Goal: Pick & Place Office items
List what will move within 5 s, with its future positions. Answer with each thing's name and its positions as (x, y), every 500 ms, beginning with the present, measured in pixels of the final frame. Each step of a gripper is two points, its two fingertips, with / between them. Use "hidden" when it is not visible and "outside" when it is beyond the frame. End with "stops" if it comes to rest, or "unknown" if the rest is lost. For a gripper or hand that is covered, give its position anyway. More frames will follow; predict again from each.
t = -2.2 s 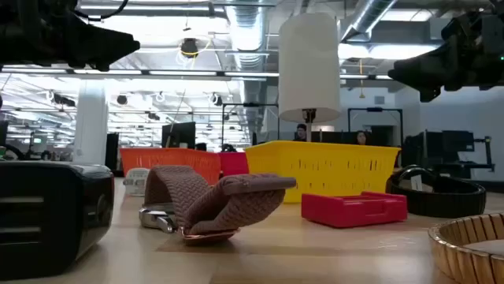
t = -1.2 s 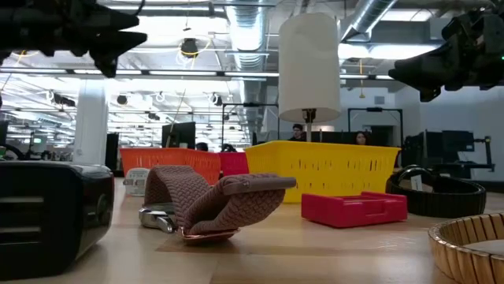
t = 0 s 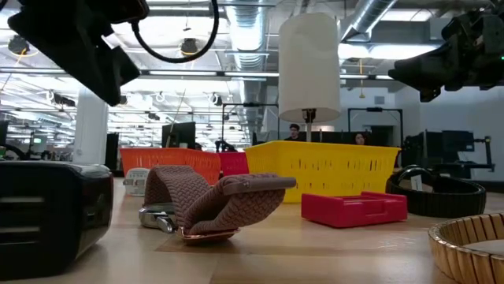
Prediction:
small white and green dispenser: (139, 182) (139, 182) (139, 182) (139, 182) (139, 182) (146, 181) (149, 181) (140, 179) (155, 140) (175, 126) hidden
robot's left gripper: (118, 104)/(101, 90) (166, 75)/(154, 62) (181, 80)/(179, 64) (146, 143)/(155, 126) (136, 180)/(150, 168) (147, 178)/(163, 167) (153, 174)/(171, 159) (148, 196)/(162, 190) (161, 159)/(169, 151) (192, 112)/(198, 107) (186, 158)/(194, 159)

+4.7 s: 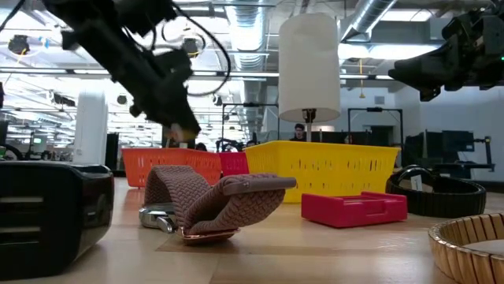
robot's left gripper: (191, 134)/(198, 133) (185, 162)/(194, 163) (191, 148)/(201, 147) (199, 96)/(205, 87) (204, 78)/(206, 64) (251, 98)/(253, 81) (221, 164)/(222, 159) (211, 197)/(209, 200) (213, 197)/(212, 198) (242, 85)/(244, 79) (251, 111)/(256, 110)

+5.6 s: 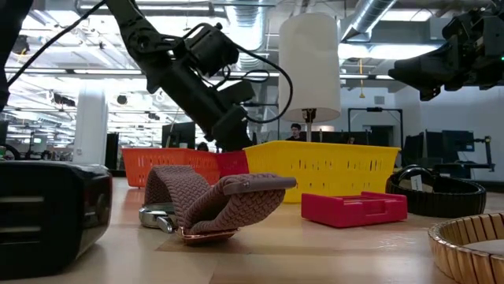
black wristwatch: (436, 193) (436, 193) (436, 193) (436, 193) (436, 193) (436, 193) (436, 193) (436, 191) (421, 189) (414, 188) (414, 188)
robot's left gripper: (254, 161)/(259, 163) (257, 150)/(264, 151) (261, 82)/(266, 76) (229, 58)/(228, 48) (218, 48)/(215, 36) stops
robot's right gripper: (393, 68)/(388, 74) (393, 68)/(388, 74) (393, 66)/(388, 73) (393, 45)/(388, 54) (397, 23)/(393, 34) outside (416, 57)/(399, 70) (461, 176)/(439, 175) (455, 166)/(436, 165) (456, 154)/(425, 155) (450, 160)/(411, 158)

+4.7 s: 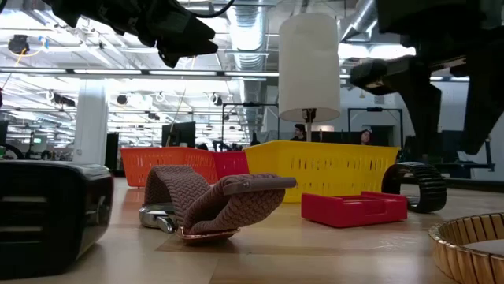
black wristwatch: (414, 188) (414, 188) (414, 188) (414, 188) (413, 188) (413, 188) (391, 142) (358, 74) (345, 105) (334, 143) (322, 181)
robot's right gripper: (469, 154)/(430, 154) (442, 165)/(397, 161) (444, 165)/(382, 157) (442, 178)/(391, 171) (428, 177)/(396, 172) (424, 176)/(398, 172) (421, 174)/(402, 172) (366, 51)/(351, 53) (322, 96)/(314, 97) (319, 110)/(306, 113) (375, 98)/(356, 103)

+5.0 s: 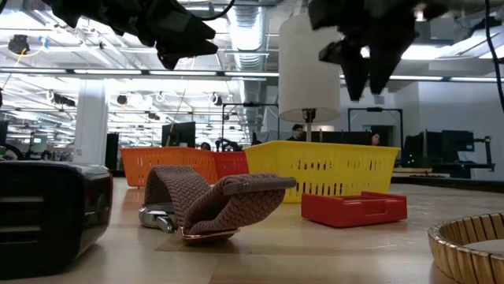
small white block: hidden hidden hidden hidden hidden hidden (76, 93) (184, 80) hidden hidden hidden
robot's left gripper: (217, 49)/(215, 37) (209, 35)/(203, 18) outside (61, 69)/outside (28, 177)/outside (10, 187)/outside (126, 17)/outside (195, 109)/(193, 108) (172, 149)/(172, 149) stops
robot's right gripper: (374, 93)/(356, 99) (389, 48)/(369, 61) (357, 32)/(339, 47) (333, 5)/(321, 21) (325, 22)/(314, 37) (295, 57)/(290, 68) (295, 47)/(289, 58) (295, 49)/(290, 60) (296, 55)/(291, 65) (296, 55)/(291, 66) (294, 38)/(287, 50)

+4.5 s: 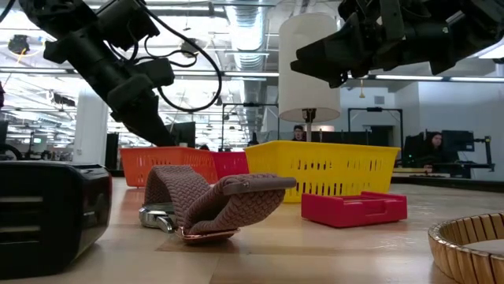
black wristwatch: (321, 184) (321, 184) (321, 184) (325, 183) (335, 182) stops
red plastic case: (354, 209) (354, 209) (354, 209) (354, 209) (354, 209) (356, 210) (358, 210) (339, 191) (306, 158) (279, 131) hidden
yellow plastic basket: (322, 171) (322, 171) (322, 171) (325, 171) (334, 172) stops
robot's left gripper: (172, 149)/(173, 148) (173, 148)/(175, 147) (174, 148)/(177, 144) (178, 144)/(181, 141) (180, 142)/(184, 138) (181, 141)/(185, 137) (182, 140)/(186, 136) (182, 140)/(186, 136) (184, 139)/(188, 134) stops
robot's right gripper: (296, 55)/(291, 66) (294, 38)/(287, 50) outside/(317, 20) (386, 119)/(332, 139) (369, 173)/(322, 180) (409, 165)/(350, 166) (393, 243)/(336, 226) (386, 205)/(352, 203) (317, 88)/(304, 90) (276, 144)/(271, 142) (272, 152)/(267, 148)

